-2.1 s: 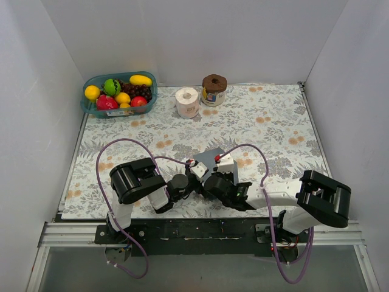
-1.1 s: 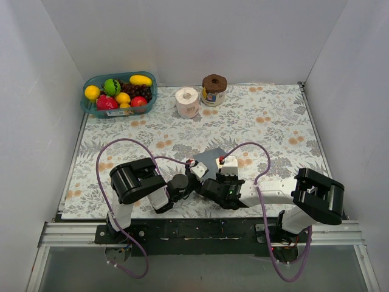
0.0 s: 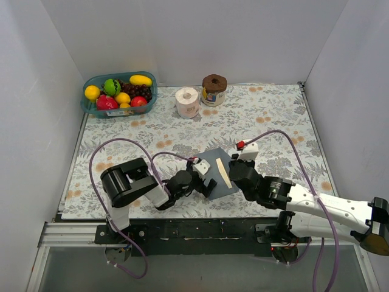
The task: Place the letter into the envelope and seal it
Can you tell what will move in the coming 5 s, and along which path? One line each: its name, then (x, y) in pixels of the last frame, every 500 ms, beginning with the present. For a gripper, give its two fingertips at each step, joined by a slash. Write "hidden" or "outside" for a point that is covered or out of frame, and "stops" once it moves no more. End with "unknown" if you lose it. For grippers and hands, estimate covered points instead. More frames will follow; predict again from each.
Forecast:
green and white glue stick: hidden hidden hidden (247, 161) (229, 160) (223, 160) (221, 162) (221, 164) (219, 171) stops
robot's left gripper: (203, 169)/(217, 183) (203, 157)/(219, 172) (188, 161)/(204, 173) (189, 161)/(205, 173) (188, 155)/(205, 169) (192, 147)/(208, 162) (197, 145)/(212, 162) (195, 142)/(211, 158) (192, 119)/(210, 131) (213, 142)/(221, 155) (216, 148)/(222, 159)
robot's right gripper: (230, 162)/(235, 162) (240, 161)/(244, 161) (237, 157)/(240, 156) (245, 159)/(249, 158) (226, 158)/(228, 157) (219, 165)/(220, 163) (218, 165)/(219, 163) (218, 169)/(217, 167) (216, 175)/(216, 173) (216, 172)/(216, 169) (216, 169)/(216, 167)

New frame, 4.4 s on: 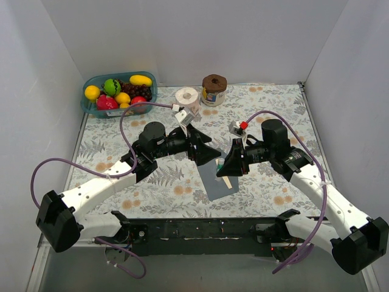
green and white glue stick: (219, 170) (219, 168) (218, 167) (218, 166) (218, 166) (219, 164) (219, 161) (219, 159) (218, 158) (218, 157) (227, 155)
robot's left gripper: (212, 140)/(221, 153) (215, 148)/(221, 159) (218, 148)/(222, 155) (221, 154)/(223, 159) (222, 157)/(222, 159) (221, 156)/(222, 158) (220, 149)/(221, 151) (218, 150)/(219, 152) (218, 148)/(219, 149) (217, 147)/(219, 148) (200, 137)/(211, 146)
robot's right gripper: (216, 173)/(216, 170) (216, 170)/(216, 167) (216, 169)/(216, 167) (215, 168)/(215, 166) (215, 168)/(215, 165) (215, 169)/(216, 166) (214, 168)/(216, 160) (215, 162)/(217, 155) (214, 158)/(216, 153) (213, 156)/(214, 155) (222, 140)/(224, 139)

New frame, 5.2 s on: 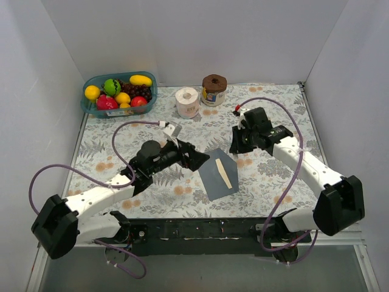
green and white glue stick: (235, 153) (248, 164) (245, 164) (241, 165) (238, 166) (233, 168) (231, 176) stops
robot's left gripper: (195, 147)/(209, 155) (191, 168)/(206, 176) (197, 171)/(204, 175) (203, 172)/(204, 172) (207, 175)/(208, 175) (208, 175)/(208, 176) (208, 175)/(209, 176) (208, 175)/(208, 175) (217, 166)/(218, 167) (219, 169)/(220, 170) (220, 170)/(221, 171)
robot's right gripper: (231, 151)/(234, 150) (245, 163)/(248, 162) (243, 165)/(246, 164) (241, 166)/(243, 166) (235, 166)/(238, 166) (231, 168)/(234, 167) (227, 176)/(229, 175) stops

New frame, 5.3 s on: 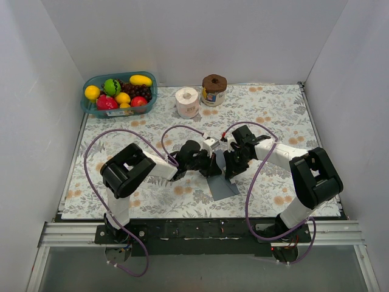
robot's left gripper: (221, 172)/(222, 172) (222, 173)/(222, 174) (222, 173)/(223, 174) (222, 173)/(223, 174) (222, 173)/(223, 174) (222, 170)/(223, 170) (219, 165)/(219, 165) (212, 170)/(213, 170) (198, 158)/(215, 162) (192, 146)/(199, 147) (202, 156)/(203, 157)
robot's right gripper: (227, 177)/(229, 176) (227, 177)/(229, 176) (228, 176)/(230, 176) (229, 183)/(231, 183) stops

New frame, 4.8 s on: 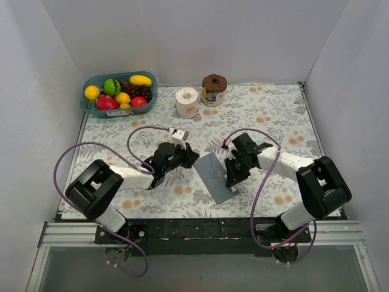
robot's left gripper: (199, 155)/(200, 155) (213, 162)/(214, 163) (216, 169)/(217, 170) (218, 173)/(219, 173) (220, 176)/(220, 177) (212, 164)/(213, 165) (217, 172)/(218, 173) (222, 180)/(222, 181) (218, 175)/(218, 176) (214, 170)/(215, 170) (217, 178)/(218, 179)

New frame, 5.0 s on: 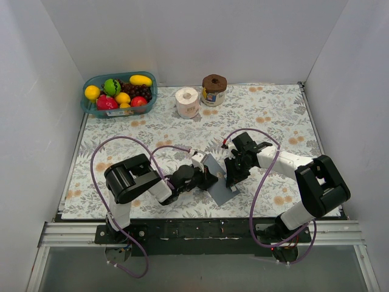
green and white glue stick: (231, 184) (231, 184) (231, 184) (231, 184) (231, 184) (231, 184) (229, 172) (222, 166) stops
robot's left gripper: (217, 178)/(218, 179) (211, 169)/(212, 169) (220, 175)/(220, 176) (218, 178)/(219, 179) (206, 169)/(207, 169) (205, 136)/(211, 138) (192, 133)/(208, 137) (204, 136)/(216, 143) (210, 145)/(219, 153) (217, 150)/(222, 157) (218, 154)/(220, 158)
robot's right gripper: (228, 185)/(230, 184) (228, 185)/(230, 184) (228, 185)/(230, 184) (228, 185)/(230, 184) (228, 185)/(230, 184) (228, 184)/(230, 184) (226, 170)/(228, 169) (217, 166)/(219, 164) (214, 164)/(215, 162) stops

